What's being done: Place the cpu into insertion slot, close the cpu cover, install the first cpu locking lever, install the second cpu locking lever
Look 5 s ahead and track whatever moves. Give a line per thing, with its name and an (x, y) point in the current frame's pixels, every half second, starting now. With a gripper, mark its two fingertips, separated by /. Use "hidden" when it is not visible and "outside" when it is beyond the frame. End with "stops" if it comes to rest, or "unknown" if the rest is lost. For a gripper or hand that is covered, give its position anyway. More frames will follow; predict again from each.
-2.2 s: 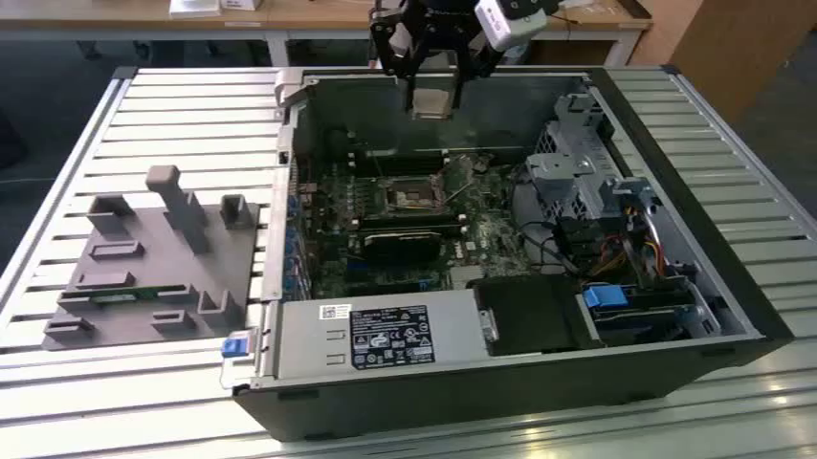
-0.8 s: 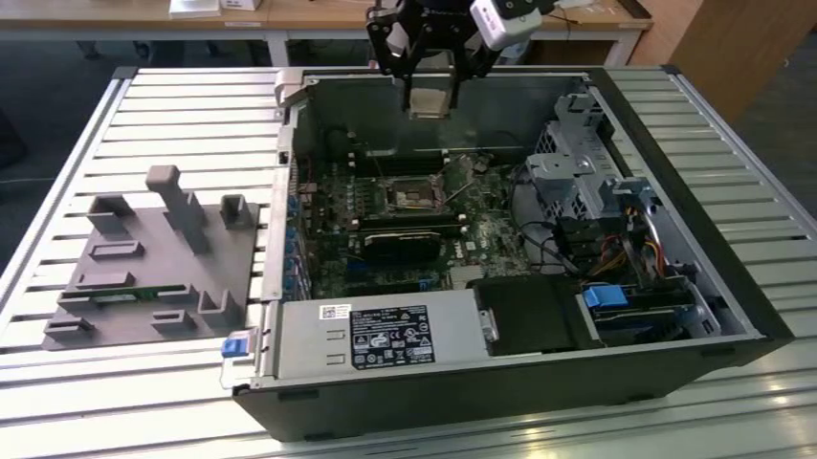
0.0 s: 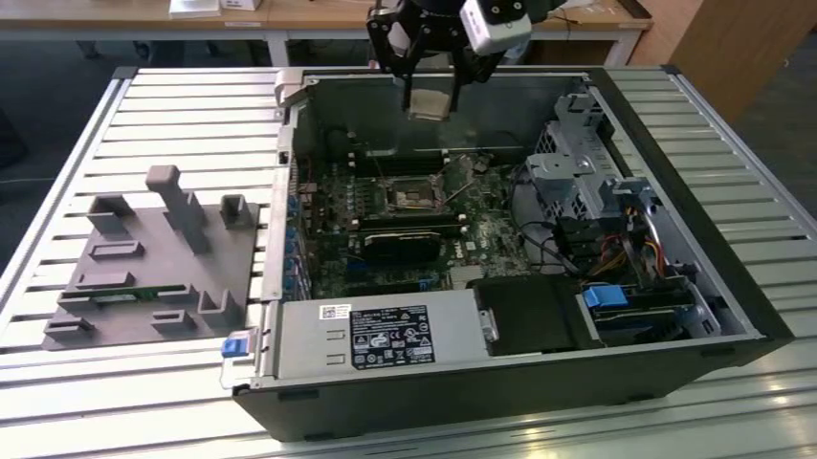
gripper: (447, 119)/(409, 116) (448, 121)/(410, 116) (448, 123)/(411, 116) (449, 124)/(412, 116) (449, 126)/(413, 115) (449, 127)/(414, 115) (449, 128)/(415, 115) (450, 130)/(416, 116) stops

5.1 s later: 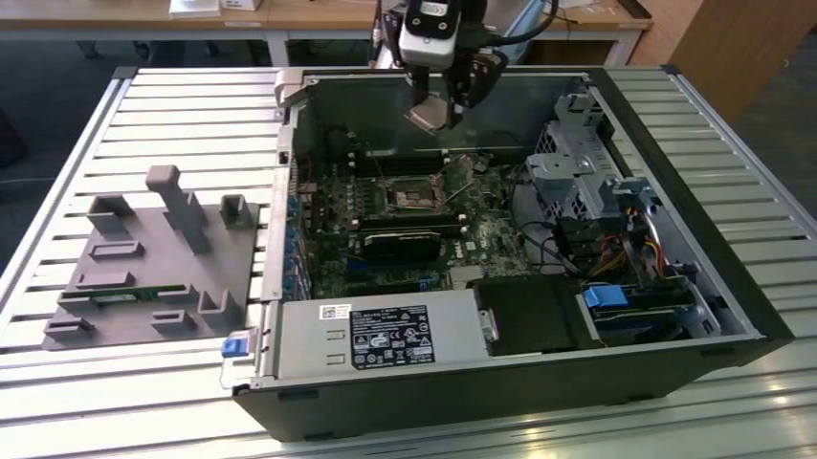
silver square CPU chip: (430, 115) (429, 117) (428, 119) (426, 122) (425, 124) (424, 128) (423, 131) (422, 135) (420, 139) stops
gripper: (449, 136)/(421, 118) (447, 138)/(420, 119) (443, 140)/(417, 121) (442, 144)/(418, 123) (441, 148)/(419, 127) (440, 152)/(421, 130) (439, 156)/(422, 133) (436, 161)/(422, 137) (435, 165)/(423, 140) stops

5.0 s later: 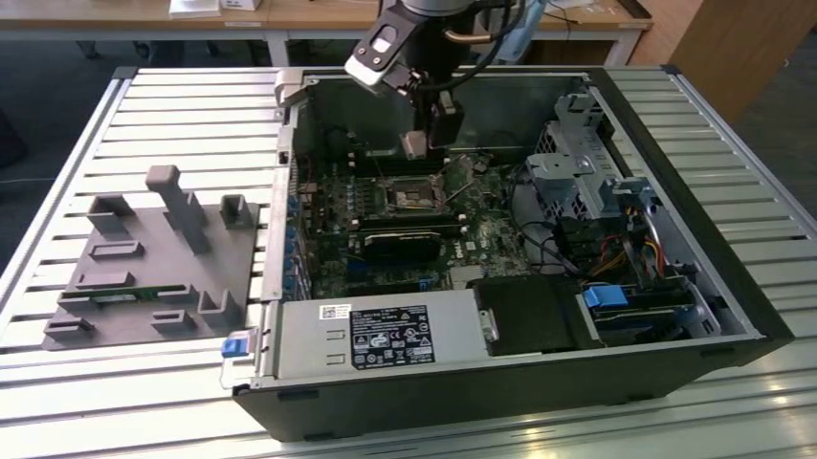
silver square CPU chip: (417, 144) (416, 145) (415, 147) (415, 149) (415, 152) (414, 156) (414, 159) (414, 163) (414, 167) stops
gripper: (431, 168)/(422, 144) (429, 169)/(420, 145) (429, 172)/(420, 148) (427, 175)/(420, 150) (426, 176)/(420, 153) (426, 180)/(420, 158) (425, 183)/(419, 160) (424, 186)/(418, 164) (423, 190)/(417, 168) stops

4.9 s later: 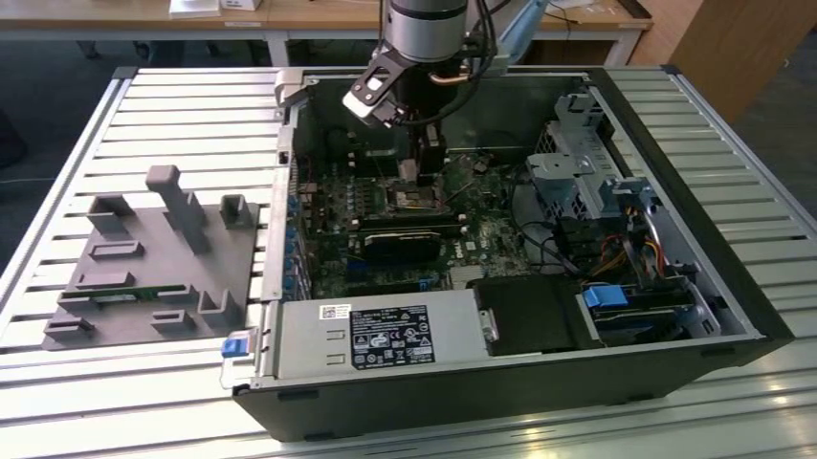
silver square CPU chip: (414, 170) (413, 171) (413, 173) (413, 175) (412, 177) (412, 179) (412, 181) (412, 183) stops
gripper: (422, 193)/(417, 171) (421, 196)/(416, 173) (419, 197)/(414, 174) (418, 197)/(414, 174) (418, 199)/(414, 176) (418, 201)/(414, 178) (418, 202)/(413, 180) (417, 205)/(413, 183) stops

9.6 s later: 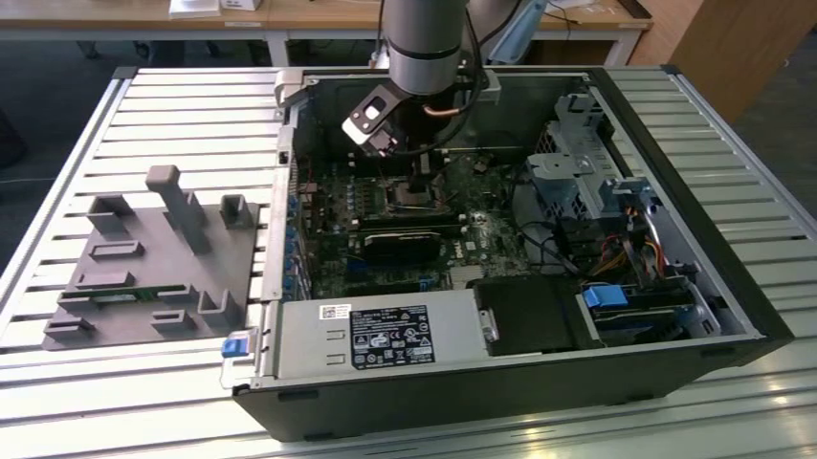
gripper: (416, 201)/(415, 190) (416, 194)/(415, 193) (416, 193)/(416, 192) (416, 192)/(416, 192) (416, 191)/(416, 191) (416, 189)/(416, 188) (416, 186)/(416, 186) (417, 182)/(417, 182) (417, 175)/(417, 175) (418, 166)/(418, 165) (419, 168)/(419, 168)

